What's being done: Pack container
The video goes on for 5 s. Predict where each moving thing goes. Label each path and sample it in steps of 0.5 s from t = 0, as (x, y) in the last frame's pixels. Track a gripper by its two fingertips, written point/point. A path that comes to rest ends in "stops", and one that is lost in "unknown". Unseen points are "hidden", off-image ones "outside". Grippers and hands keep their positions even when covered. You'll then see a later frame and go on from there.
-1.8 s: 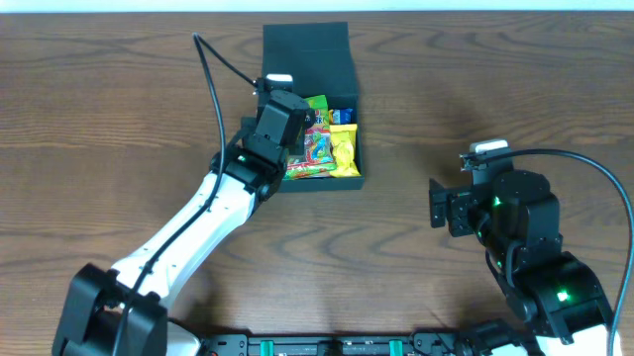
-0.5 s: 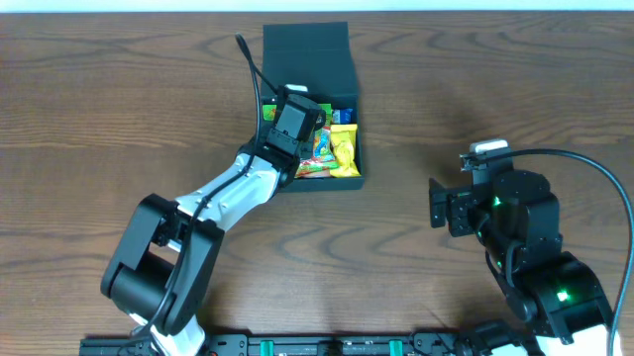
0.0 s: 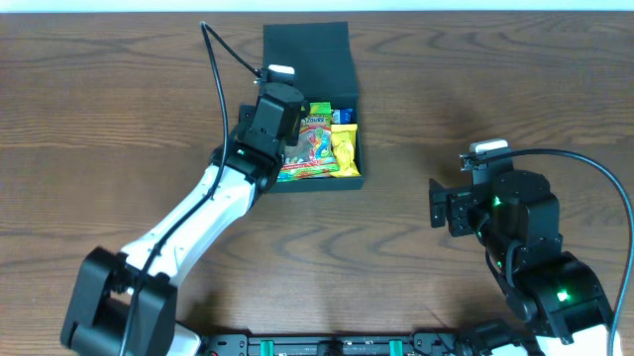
robot's left gripper: (270, 101)/(271, 101) (271, 110)/(272, 110) (279, 115)/(280, 115) (273, 118)/(274, 118) (293, 117)/(294, 117) (314, 139)/(315, 139) (316, 139)/(317, 139) (299, 148)/(300, 148) (290, 144)/(291, 145) (228, 168)/(231, 169) (181, 269)/(185, 269)

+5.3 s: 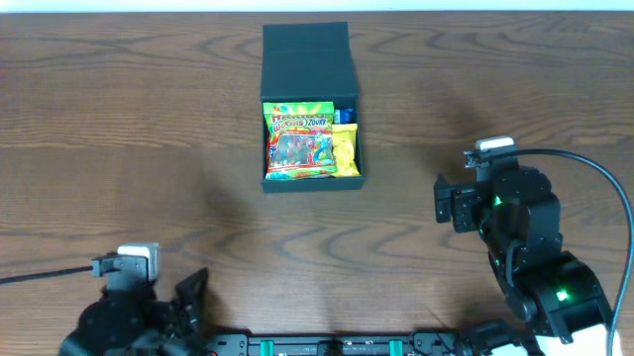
dark green box with hinged lid: (312, 108) (312, 108) (312, 108) (312, 108) (311, 108) (314, 111) (315, 133) (313, 166) (319, 176) stops
Haribo gummy bag: (300, 140) (300, 140) (300, 140) (300, 140) (300, 140) (305, 144) (307, 169) (304, 207) (306, 217) stops
yellow snack packet: (344, 150) (344, 150) (344, 150) (344, 150) (343, 150) (347, 153) (350, 178) (350, 217) (352, 233) stops
blue snack packet: (342, 117) (342, 117) (342, 117) (342, 117) (342, 117) (345, 119) (348, 142) (348, 177) (354, 191) stops
robot's left gripper: (159, 269)/(206, 271) (108, 264)/(167, 245) stops
robot's right gripper: (441, 176)/(501, 166) (418, 162)/(471, 161) (409, 168)/(461, 180) (393, 173)/(427, 166) (365, 170)/(392, 165) (367, 170)/(370, 169) (374, 195)/(374, 195) (369, 245)/(369, 245) (362, 259)/(382, 258) (416, 197)/(416, 197) (436, 164)/(436, 164)

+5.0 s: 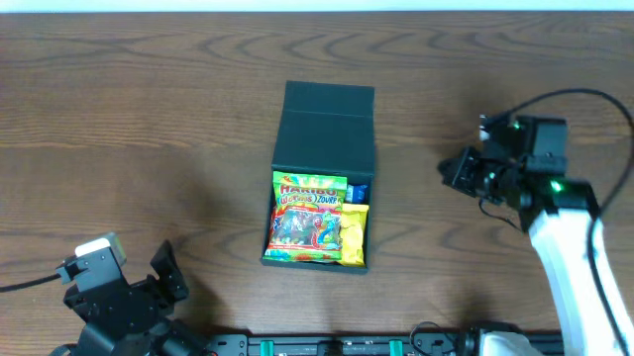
dark green box with hinged lid: (321, 178) (321, 178) (321, 178) (321, 178) (321, 177) (317, 174) (314, 186) (314, 210) (314, 215) (314, 215) (312, 223)
yellow snack packet: (353, 234) (353, 234) (353, 234) (353, 234) (353, 234) (352, 227) (351, 221) (350, 218) hidden hidden hidden
robot's right gripper: (436, 164)/(436, 164) (407, 152)/(407, 152) (396, 167)/(396, 167) (377, 163)/(377, 163) (363, 156)/(363, 156) (355, 133)/(355, 133) (352, 120)/(352, 120) (334, 124)/(334, 124) (333, 146)/(333, 146) (326, 209)/(327, 209) (317, 226)/(317, 226)

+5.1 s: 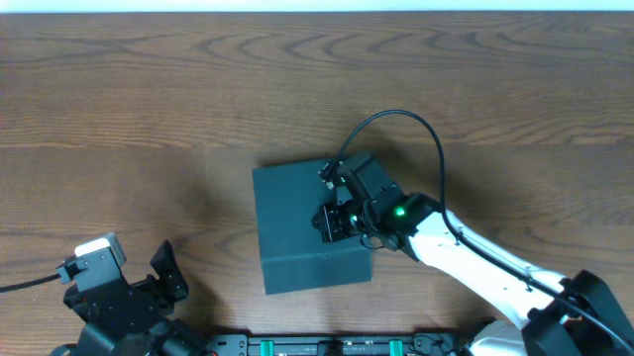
dark green box with hinged lid: (312, 224) (302, 227) (302, 223) (301, 207) (299, 187) (300, 178) (302, 167) (302, 163) (302, 160) stops
robot's right gripper: (314, 225)/(314, 225) (306, 259)/(306, 259) (309, 290)/(309, 290) (299, 260)/(299, 260) (295, 236)/(295, 236) (282, 231)/(282, 231) (295, 204)/(295, 204) (238, 188)/(238, 188) (231, 148)/(231, 148) (244, 152)/(244, 152) (269, 138)/(269, 138)

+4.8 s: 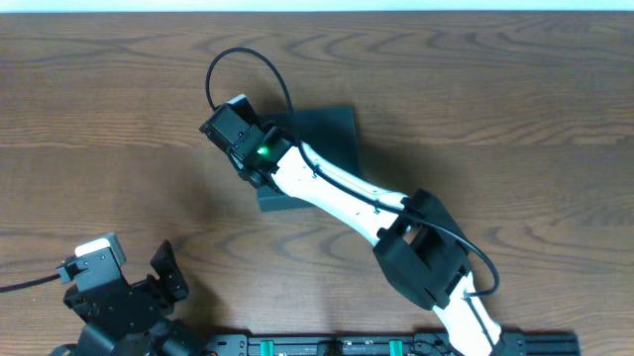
dark green box with hinged lid: (306, 158) (307, 158) (308, 158) (315, 156) (325, 153) (325, 153) (325, 153) (325, 153) (325, 150) (326, 137) (326, 136)
robot's right gripper: (259, 142)/(259, 142) (262, 141)/(262, 141) (242, 154)/(242, 154) (262, 145)/(262, 145) (267, 141)/(267, 141) (294, 148)/(294, 148) (331, 186)/(331, 186) (331, 216)/(331, 216) (333, 193)/(333, 193) (328, 180)/(328, 180) (308, 171)/(308, 171)

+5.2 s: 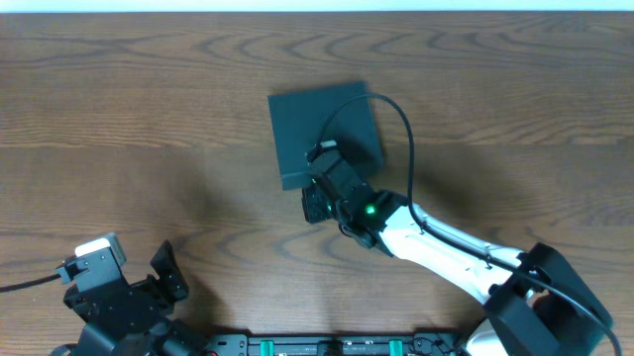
robot's left gripper: (108, 264)/(167, 244) (108, 264)/(167, 244) (108, 264)/(167, 244) (108, 264)/(167, 244) (108, 264)/(167, 244) (108, 264)/(167, 244) (108, 264)/(167, 244) (108, 264)/(167, 244) (108, 264)/(167, 244) (108, 264)/(167, 244) (116, 241)/(171, 219)
robot's right gripper: (309, 191)/(309, 191) (301, 178)/(301, 178) (294, 168)/(294, 168) (326, 132)/(326, 132) (452, 112)/(452, 112) (479, 160)/(547, 143) (461, 180)/(523, 164) (452, 185)/(507, 177) (446, 195)/(497, 193) stops

